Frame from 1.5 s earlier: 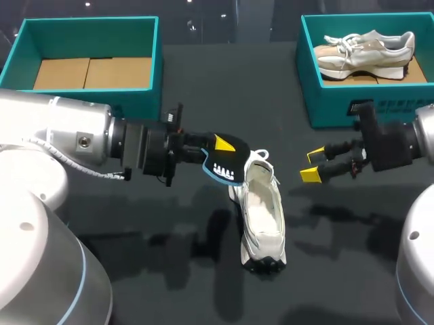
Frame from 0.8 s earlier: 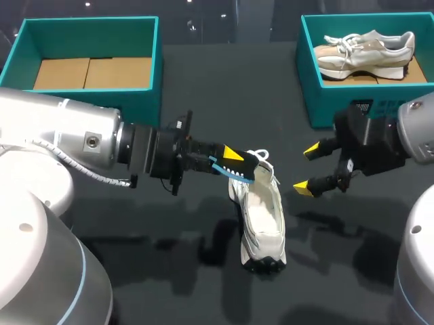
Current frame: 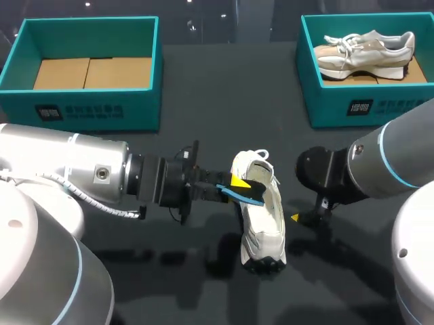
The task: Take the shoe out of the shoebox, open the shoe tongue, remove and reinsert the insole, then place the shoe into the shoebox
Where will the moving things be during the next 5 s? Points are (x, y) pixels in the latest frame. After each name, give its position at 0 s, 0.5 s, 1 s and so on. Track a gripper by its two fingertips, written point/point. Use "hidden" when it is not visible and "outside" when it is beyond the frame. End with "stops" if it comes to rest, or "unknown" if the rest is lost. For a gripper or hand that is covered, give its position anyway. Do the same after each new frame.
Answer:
black insole with blue edge: (239, 195) (242, 207) (244, 220) (248, 222) (252, 223) (255, 221) (260, 222) (265, 223) (266, 222) (266, 225) (268, 227)
robot's left gripper: (248, 189)/(248, 192) (247, 207)/(246, 210) (250, 217)/(249, 219) (258, 218)/(258, 221) (260, 220)/(260, 223) (263, 221)/(262, 224) (267, 221)/(266, 223) (276, 223)/(275, 226) (276, 223)/(275, 225) (278, 227)/(277, 229) (281, 230)/(280, 233)
robot's right gripper: (296, 218)/(304, 182) (292, 228)/(299, 193) (294, 243)/(300, 208) (292, 249)/(298, 214) (290, 248)/(296, 213) (293, 251)/(298, 216) (294, 251)/(299, 216) (294, 251)/(299, 216) (294, 251)/(299, 216) (295, 249)/(299, 214) (304, 248)/(303, 214)

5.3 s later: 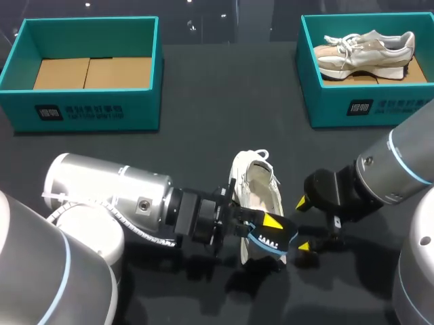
black insole with blue edge: (269, 229) (270, 229) (271, 228) (274, 228) (275, 228) (275, 227) (273, 225) (270, 224) (266, 221) stops
robot's left gripper: (281, 231)/(280, 234) (282, 230)/(281, 233) (283, 230)/(283, 233) (286, 229)/(285, 231) (286, 228)/(286, 231) (287, 227)/(286, 229) (285, 225)/(285, 228) (282, 225)/(282, 227) (275, 222)/(275, 225) (270, 220)/(269, 222) (268, 216)/(268, 219)

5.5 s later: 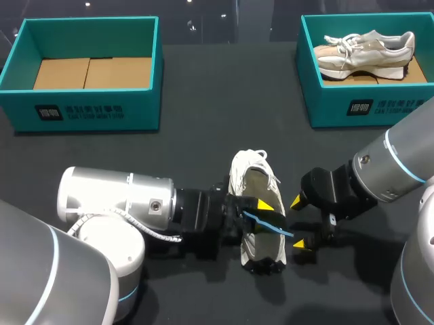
black insole with blue edge: (265, 219) (265, 216) (264, 212) (264, 208) (265, 207) (265, 206) (262, 203) stops

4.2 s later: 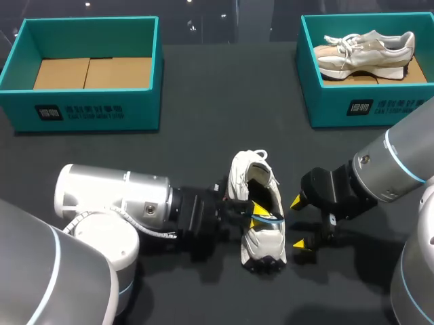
robot's left gripper: (268, 218)/(267, 220) (271, 214)/(270, 219) (270, 218)/(269, 223) (267, 218)/(266, 220) (262, 214)/(259, 224) (248, 209)/(242, 220) (227, 209)/(225, 212) (214, 203)/(214, 203) (220, 201)/(220, 201) (243, 199)/(243, 199) (251, 205)/(251, 205)
robot's right gripper: (297, 248)/(294, 214) (297, 248)/(294, 214) (297, 248)/(294, 214) (297, 248)/(294, 214) (297, 248)/(294, 214) (303, 241)/(300, 207) (333, 232)/(328, 199) (337, 232)/(332, 198) (364, 221)/(357, 190) (370, 222)/(362, 191) (370, 222)/(362, 191)

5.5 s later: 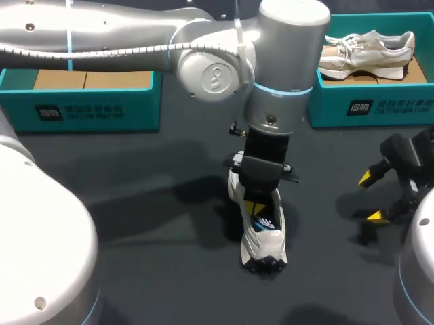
robot's left gripper: (252, 211)/(252, 211) (257, 222)/(257, 222) (254, 225)/(254, 225) (259, 228)/(259, 228) (263, 235)/(262, 235) (261, 236)/(261, 235) (264, 240)/(264, 240) (251, 232)/(251, 232) (255, 239)/(255, 239) (257, 240)/(257, 240) (262, 236)/(262, 236)
robot's right gripper: (370, 222)/(362, 191) (370, 222)/(362, 191) (377, 218)/(370, 186) (382, 219)/(376, 188) stops

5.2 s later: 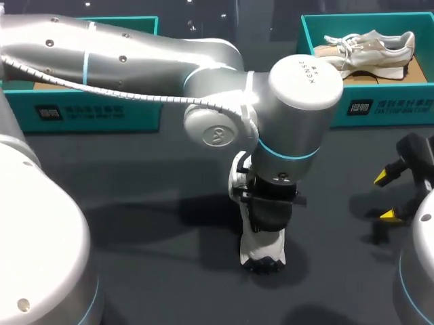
robot's left gripper: (261, 224)/(261, 224) (259, 211)/(257, 210) (272, 209)/(246, 207) (277, 204)/(239, 204) (264, 184)/(241, 186) (263, 167)/(248, 168) (264, 180)/(251, 180) (267, 202)/(257, 202) (267, 205)/(257, 206) (272, 207)/(253, 209) (276, 197)/(235, 208)

